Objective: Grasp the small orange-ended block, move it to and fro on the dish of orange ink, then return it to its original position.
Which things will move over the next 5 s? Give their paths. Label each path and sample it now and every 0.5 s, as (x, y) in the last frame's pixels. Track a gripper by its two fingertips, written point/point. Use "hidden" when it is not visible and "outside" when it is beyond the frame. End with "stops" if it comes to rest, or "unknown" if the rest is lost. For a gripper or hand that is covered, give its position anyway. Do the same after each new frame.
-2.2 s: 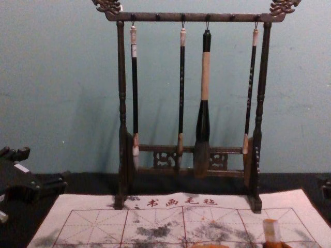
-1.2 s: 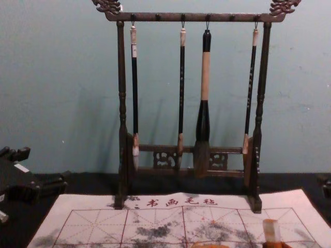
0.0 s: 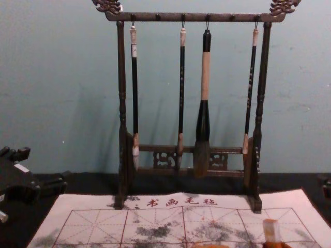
robot's right gripper: (321, 178)/outside (323, 174)/outside (303, 182)/outside (276, 210)/(306, 189) (264, 230)/(292, 208) (257, 236)/(285, 214) (256, 236)/(283, 215) (258, 234)/(280, 216) (266, 228)/(275, 221) (271, 226)/(274, 223) (271, 226)/(274, 223)

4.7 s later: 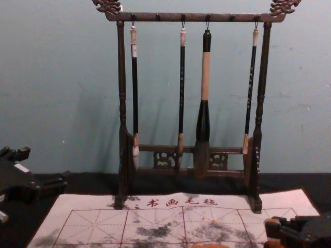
orange-ended block: (274, 239) (276, 237) (279, 222) (272, 191) (238, 206) (213, 230) (197, 241) (192, 242) (194, 240) (204, 237) (214, 238)
robot's right gripper: (271, 226)/(274, 223) (272, 221)/(275, 219) (280, 199)/(283, 197) (279, 165)/(282, 163) (237, 184)/(241, 182) (211, 215)/(214, 211) (194, 229)/(197, 225) (189, 229)/(192, 226) (190, 226)/(193, 222) (203, 222)/(205, 219) (211, 221)/(214, 217)

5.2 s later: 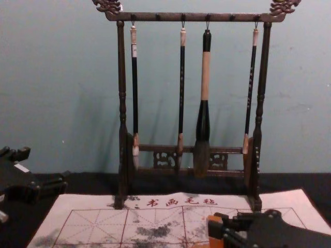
orange-ended block: (216, 239) (213, 245) (213, 240) (213, 235) (216, 233) (226, 238) (216, 242) (202, 242) (198, 237) (213, 230) (222, 235)
robot's right gripper: (213, 224)/(216, 221) (210, 234)/(213, 230) (197, 230)/(200, 226) (199, 219)/(202, 216) (213, 215)/(216, 211) (224, 224)/(227, 221) (214, 229)/(217, 225) (195, 232)/(198, 228) (194, 221)/(196, 217) (210, 211)/(213, 208) (220, 219)/(223, 216)

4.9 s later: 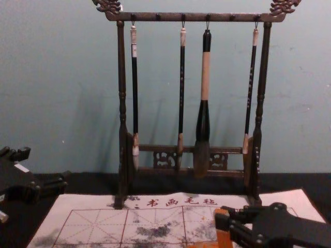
orange-ended block: (223, 234) (215, 241) (199, 243) (204, 236) (214, 233) (218, 239) (224, 205) (266, 192) (286, 211) (287, 221) (285, 231)
robot's right gripper: (220, 217)/(223, 214) (212, 228)/(215, 224) (196, 230)/(199, 226) (195, 220)/(197, 216) (210, 216)/(213, 213) (215, 225)/(218, 221) (224, 187)/(227, 184) (268, 173)/(271, 170) (287, 192)/(290, 189) (289, 204)/(292, 201) (285, 214)/(288, 211)

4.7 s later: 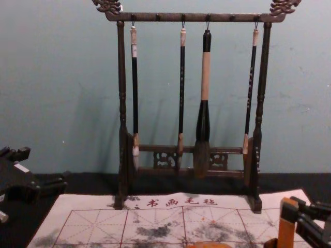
orange-ended block: (287, 226) (283, 234) (282, 239) (282, 242) (281, 242) (280, 239) stops
robot's right gripper: (288, 206)/(291, 203) (283, 218)/(286, 215) (281, 227)/(285, 224) (282, 231)/(285, 228) (281, 231)/(285, 227) (272, 235)/(288, 221) (266, 242)/(295, 216) (270, 210)/(301, 185) (310, 166)/outside (320, 208)/outside (320, 207)/outside

